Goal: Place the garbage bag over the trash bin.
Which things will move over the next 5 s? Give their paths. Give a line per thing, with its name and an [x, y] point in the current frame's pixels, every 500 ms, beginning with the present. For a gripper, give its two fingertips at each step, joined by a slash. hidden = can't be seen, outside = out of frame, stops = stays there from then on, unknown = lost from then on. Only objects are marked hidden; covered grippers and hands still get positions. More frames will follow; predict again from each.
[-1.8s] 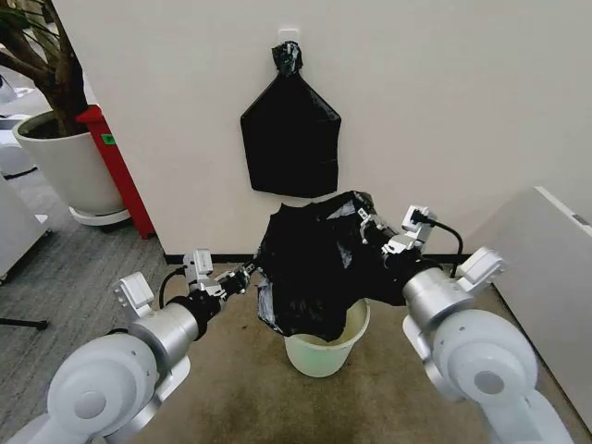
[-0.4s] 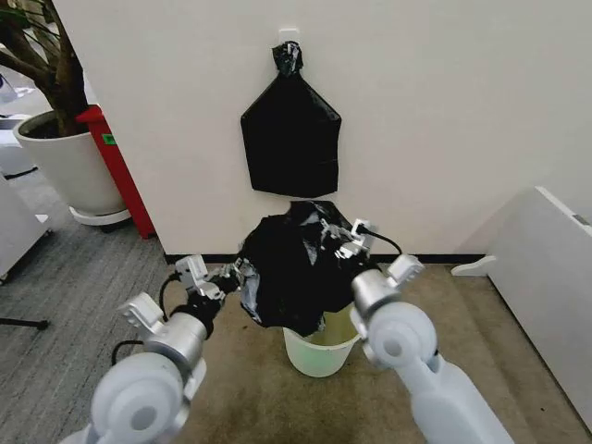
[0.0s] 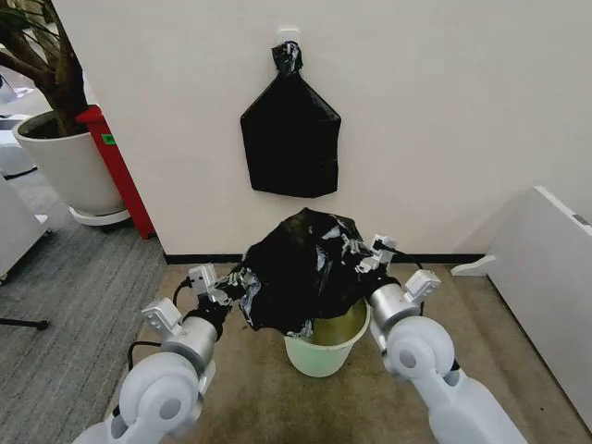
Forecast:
black garbage bag: [303, 271] [302, 282] [302, 289] [305, 299] [305, 304] [306, 311] [310, 314] [314, 323] [309, 314] [303, 297] [296, 290]
robot's left gripper: [244, 262]/[244, 262] [242, 271]/[242, 271] [243, 282]/[243, 282] [240, 287]/[240, 287] [242, 296]/[242, 296] [242, 305]/[242, 305] [240, 305]/[240, 305] [240, 317]/[240, 317] [239, 309]/[239, 309] [240, 300]/[240, 300] [239, 276]/[239, 276]
robot's right gripper: [342, 227]/[342, 226] [341, 241]/[341, 241] [338, 248]/[338, 248] [350, 264]/[350, 264] [346, 266]/[346, 266] [353, 276]/[353, 276] [362, 280]/[362, 280] [359, 288]/[359, 288] [348, 263]/[347, 263] [323, 241]/[323, 241] [286, 247]/[285, 247]

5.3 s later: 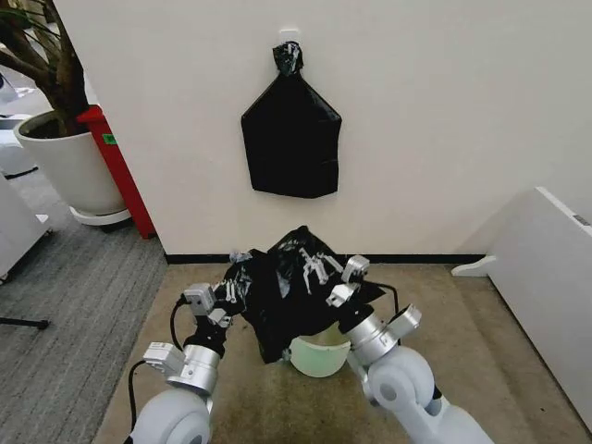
black garbage bag: [292, 290] [294, 277] [287, 270] [282, 263] [287, 273] [294, 290] [300, 303] [307, 306] [308, 313] [309, 319] [309, 324]
robot's left gripper: [237, 258]/[237, 258] [230, 228]/[230, 228] [231, 220]/[232, 220] [224, 214]/[224, 214] [230, 225]/[230, 225] [232, 250]/[232, 250] [238, 276]/[238, 276] [238, 291]/[238, 291] [237, 309]/[237, 309] [233, 318]/[234, 318] [236, 328]/[236, 328]
robot's right gripper: [298, 233]/[297, 233] [312, 211]/[312, 211] [317, 199]/[317, 199] [294, 184]/[294, 184] [317, 211]/[317, 211] [336, 240]/[336, 240] [352, 258]/[352, 258] [362, 278]/[361, 278] [356, 297]/[355, 297] [366, 303]/[366, 303] [374, 323]/[374, 323]

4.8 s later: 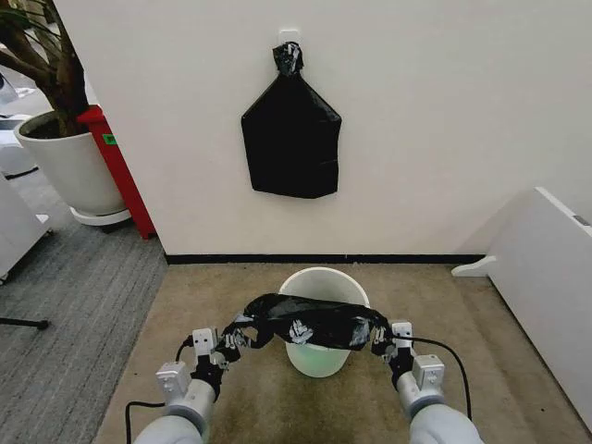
black garbage bag: [309, 323] [308, 326] [306, 324] [306, 317] [307, 314] stops
robot's left gripper: [234, 323]/[234, 323] [237, 337]/[237, 337] [234, 326]/[234, 326] [234, 313]/[234, 313] [236, 306]/[236, 306] [225, 304]/[242, 299] [217, 298]/[247, 292] [214, 291]/[246, 284] [215, 293]/[247, 286] [220, 304]/[252, 296] [222, 306]/[254, 297]
robot's right gripper: [377, 314]/[377, 314] [374, 329]/[373, 329] [378, 318]/[378, 318] [377, 309]/[377, 309] [380, 303]/[379, 303] [384, 296]/[383, 296] [388, 295]/[367, 296] [389, 295]/[352, 296] [370, 318]/[337, 307] [374, 338]/[341, 325] [363, 350]/[337, 338]

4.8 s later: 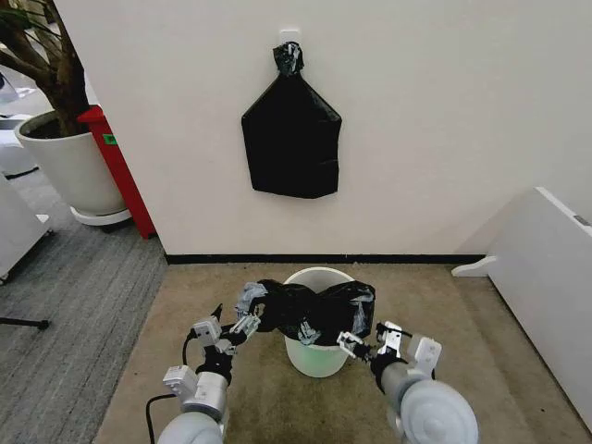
black garbage bag: [310, 312] [312, 315] [315, 318] [316, 322] [317, 326] [317, 329] stops
robot's left gripper: [221, 306]/[252, 297] [225, 308]/[256, 299] [222, 306]/[254, 297] [222, 304]/[253, 295] [222, 306]/[253, 296] [223, 306]/[254, 297] [232, 298]/[264, 295] [228, 299]/[257, 292] [211, 284]/[246, 277] [161, 279]/[205, 271] [156, 286]/[199, 277]
robot's right gripper: [372, 342]/[340, 327] [358, 344]/[342, 336] [349, 353]/[349, 353] [347, 364]/[347, 364] [353, 356]/[352, 356] [368, 350]/[356, 347] [406, 317]/[370, 310] [400, 279]/[359, 279] [355, 235]/[329, 262] [319, 236]/[315, 268] [306, 254]/[309, 284]

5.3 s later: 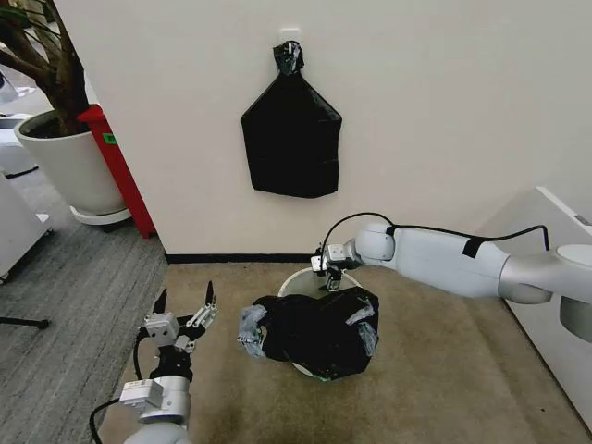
black garbage bag: [316, 332] [316, 332] [316, 332] [316, 332] [316, 326] [318, 312] [310, 307] stops
pale green trash bin: [323, 321] [323, 321] [326, 322] [329, 323] [335, 325] [344, 326] [341, 328] stops
robot's left gripper: [166, 291]/[208, 284] [169, 290]/[210, 283] [170, 289]/[212, 282] [172, 288]/[213, 281] [172, 287]/[213, 280] [178, 286]/[219, 280] [180, 286]/[220, 280] [181, 289]/[221, 283] [191, 296]/[226, 289] [212, 290]/[241, 283] [250, 287]/[274, 280]
robot's right gripper: [315, 257]/[319, 286] [310, 267]/[313, 284] [312, 274]/[313, 281] [326, 281]/[326, 286] [339, 289]/[339, 291] [375, 310]/[373, 310] [377, 324]/[376, 324] [375, 306]/[363, 308] [380, 240]/[350, 248] [344, 216]/[313, 244] [337, 214]/[307, 243]

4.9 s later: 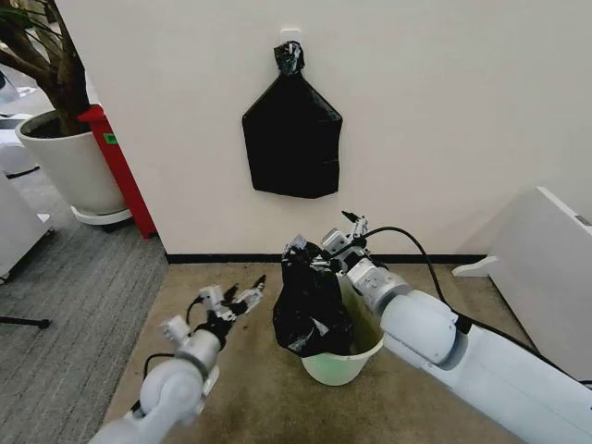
black garbage bag: [311, 304] [311, 304] [311, 304] [313, 307] [314, 307] [314, 308] [312, 308] [302, 305] [266, 290] [262, 287] [262, 287]
pale green trash bin: [338, 327] [338, 327] [338, 327] [338, 327] [338, 328] [338, 329] [339, 329] [331, 324] [298, 304] [292, 300] [296, 299]
robot's left gripper: [235, 286]/[260, 278] [271, 281]/[295, 275] [286, 288]/[310, 282] [295, 303]/[319, 297] [297, 311]/[318, 309] [296, 313]/[308, 312] [306, 315]/[307, 315] [293, 298]/[294, 298] [248, 293]/[248, 293] [248, 281]/[249, 281] [253, 283]/[254, 283]
robot's right gripper: [341, 214]/[311, 242] [333, 216]/[304, 244] [332, 219]/[303, 247] [327, 219]/[298, 248] [331, 223]/[303, 252] [328, 225]/[300, 255] [332, 225]/[303, 255] [330, 223]/[301, 252] [314, 215]/[277, 235] [297, 222]/[262, 241] [282, 224]/[250, 248]

